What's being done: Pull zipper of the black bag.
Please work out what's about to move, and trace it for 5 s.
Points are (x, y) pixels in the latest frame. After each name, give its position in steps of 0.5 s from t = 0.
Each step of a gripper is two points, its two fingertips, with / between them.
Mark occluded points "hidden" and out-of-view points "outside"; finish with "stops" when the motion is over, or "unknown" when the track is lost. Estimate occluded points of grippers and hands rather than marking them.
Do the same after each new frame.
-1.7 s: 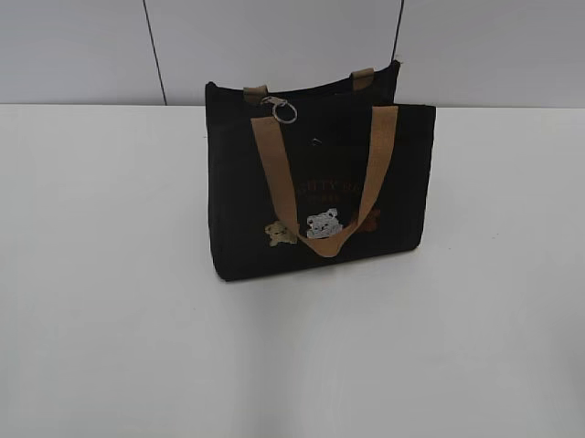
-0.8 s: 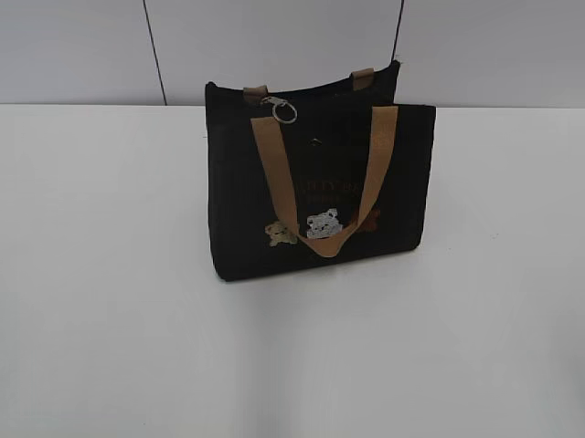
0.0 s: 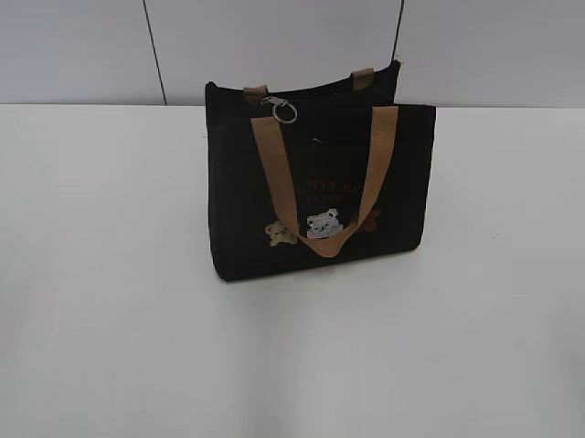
robot's left gripper: outside outside (70, 35)/(120, 44) (129, 88)/(159, 102) (170, 94)/(192, 114) (211, 103)/(225, 120) (218, 104)/(230, 120) (221, 107)/(227, 114) (223, 110)/(225, 112) stops
robot's right gripper: outside outside outside outside outside outside outside outside outside (399, 109)/(414, 79) (288, 117)/(298, 88)

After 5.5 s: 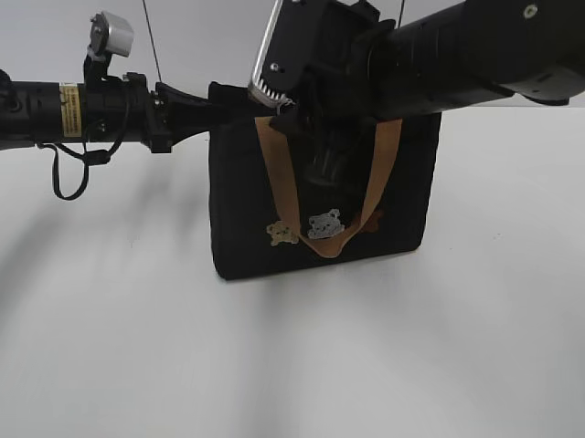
robot's right gripper: (284, 128)/(291, 98) (283, 135)/(289, 105) (296, 129)/(302, 100) (297, 132)/(302, 103) (297, 131)/(301, 106) (297, 135)/(300, 110) (298, 122)/(300, 110) (300, 110)/(300, 109) (300, 108)/(300, 108) (300, 115)/(300, 115) (299, 119)/(300, 118)

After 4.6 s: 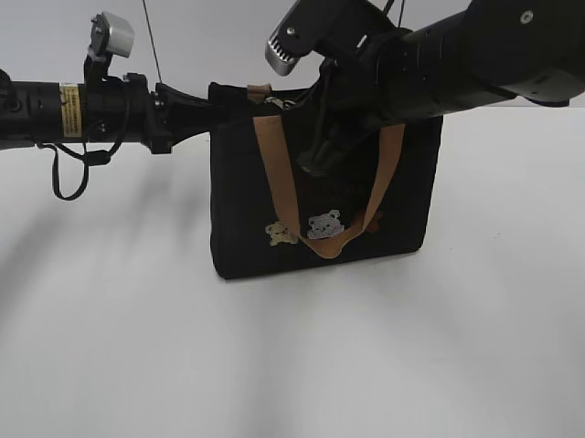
metal zipper pull with ring: (284, 104) (284, 104) (283, 104) (283, 104) (282, 101) (290, 92) (324, 83) (359, 78) (394, 68) (398, 72) (386, 90)
robot's left gripper: (223, 114)/(225, 115) (223, 114)/(225, 116) (223, 115)/(224, 116) (223, 115)/(224, 116) (223, 115)/(224, 117) (223, 117)/(225, 118) (225, 116)/(226, 117) (225, 116)/(226, 118) (225, 116)/(226, 118) (225, 116)/(226, 118) (187, 83)/(200, 97)
robot's right gripper: (299, 118)/(300, 118) (299, 119)/(300, 118) (299, 116)/(301, 112) (300, 114)/(300, 114) (300, 114)/(300, 114) (301, 103)/(301, 103) (349, 83)/(349, 83) (386, 79)/(386, 79) (422, 67)/(422, 67) (421, 71)/(421, 71) (412, 75)/(434, 58)

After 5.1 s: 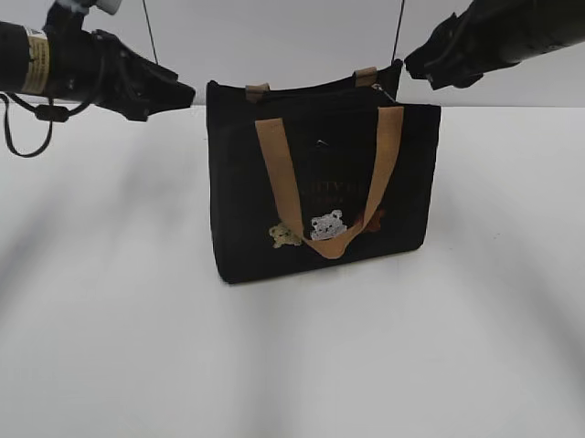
robot's left gripper: (172, 79)/(187, 93) (68, 46)/(99, 45) (81, 83)/(110, 77) (114, 95)/(139, 87) (118, 97)/(143, 88) (119, 97)/(144, 88) (110, 94)/(136, 85) (87, 86)/(115, 78) (39, 66)/(76, 69) outside outside
robot's right gripper: (415, 72)/(438, 53) (437, 90)/(458, 68) (538, 77)/(570, 70) outside outside outside stops

